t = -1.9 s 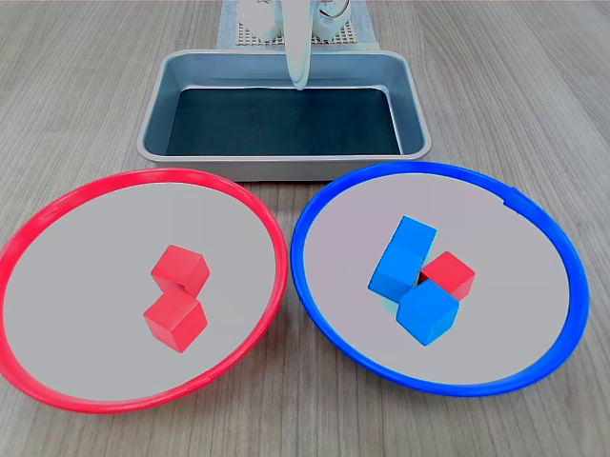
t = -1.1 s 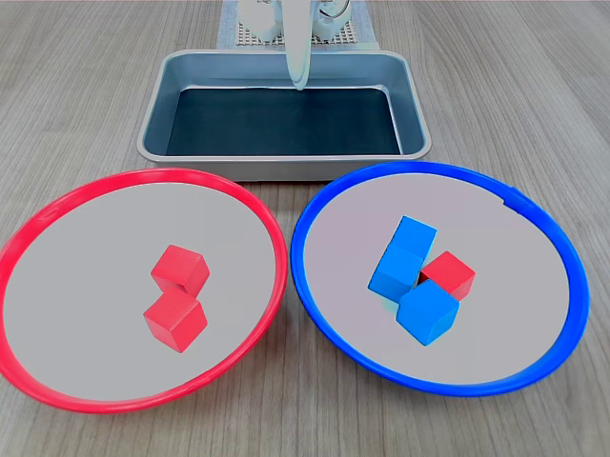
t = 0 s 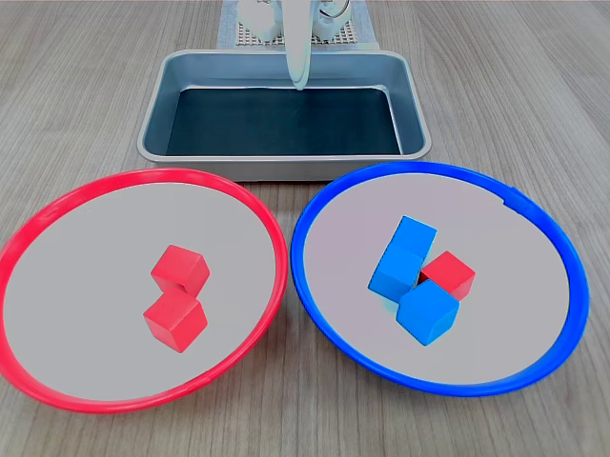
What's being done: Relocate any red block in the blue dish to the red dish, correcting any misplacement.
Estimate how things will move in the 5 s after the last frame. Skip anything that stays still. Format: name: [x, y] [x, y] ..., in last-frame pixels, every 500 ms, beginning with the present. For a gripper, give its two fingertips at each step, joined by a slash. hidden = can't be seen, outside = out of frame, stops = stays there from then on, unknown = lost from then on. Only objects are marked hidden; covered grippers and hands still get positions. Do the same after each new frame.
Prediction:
blue cube: [411, 243] [411, 243] [411, 243] [411, 243] [411, 243] [411, 243] [411, 243] [410, 243] [403, 244] [388, 246] [372, 249]
blue cube: [396, 275] [396, 275] [396, 275] [396, 275] [396, 275] [396, 275] [396, 275] [396, 275] [394, 276] [389, 280] [386, 283]
white robot gripper: [300, 88]/[296, 81] [300, 88]/[296, 81] [299, 83]/[296, 76] outside [422, 112]/[446, 106] [449, 213]/[497, 215] [469, 228]/[535, 229] [454, 238]/[525, 251] [436, 248]/[506, 269] [426, 259]/[492, 276] [414, 264]/[471, 280]

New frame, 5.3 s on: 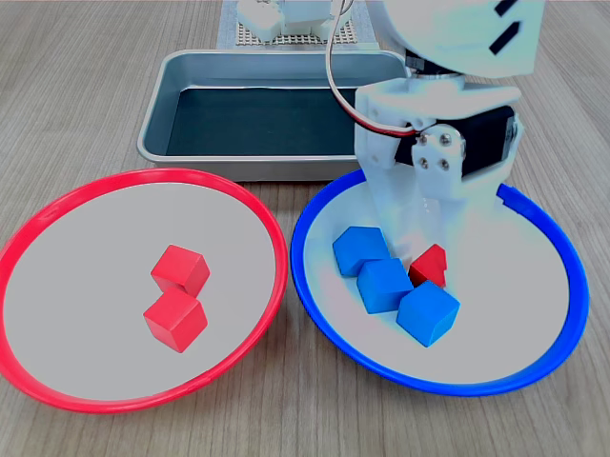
red cube: [433, 269] [443, 277] [428, 266] [414, 260] [461, 222] [319, 233] [207, 240] [129, 252] [100, 271] [117, 286] [141, 300]
white robot gripper: [405, 261]/[454, 279] [422, 266]/[469, 292] [417, 252]/[452, 284] [407, 245]/[433, 281] [452, 203]/[490, 242] [321, 216]/[344, 258] [218, 225]/[225, 264] [143, 237]/[141, 275] [112, 254]/[110, 295] [119, 235]/[115, 266] [129, 209]/[124, 227]

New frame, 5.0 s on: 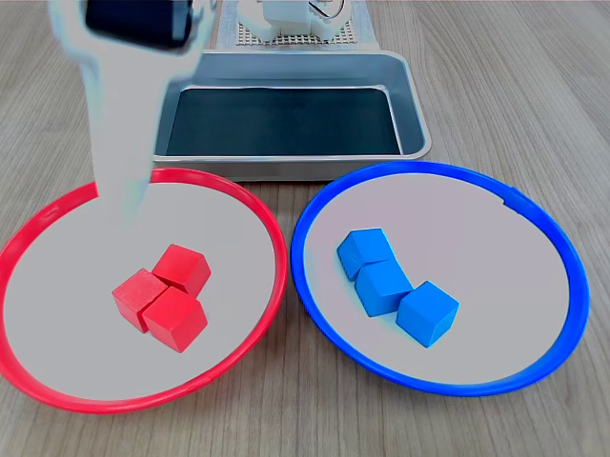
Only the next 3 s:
white robot gripper: [129, 209]/[124, 227] [209, 149]/[206, 155] [290, 89]/[288, 83] [320, 74]/[318, 65] [317, 89]/[315, 83] stops

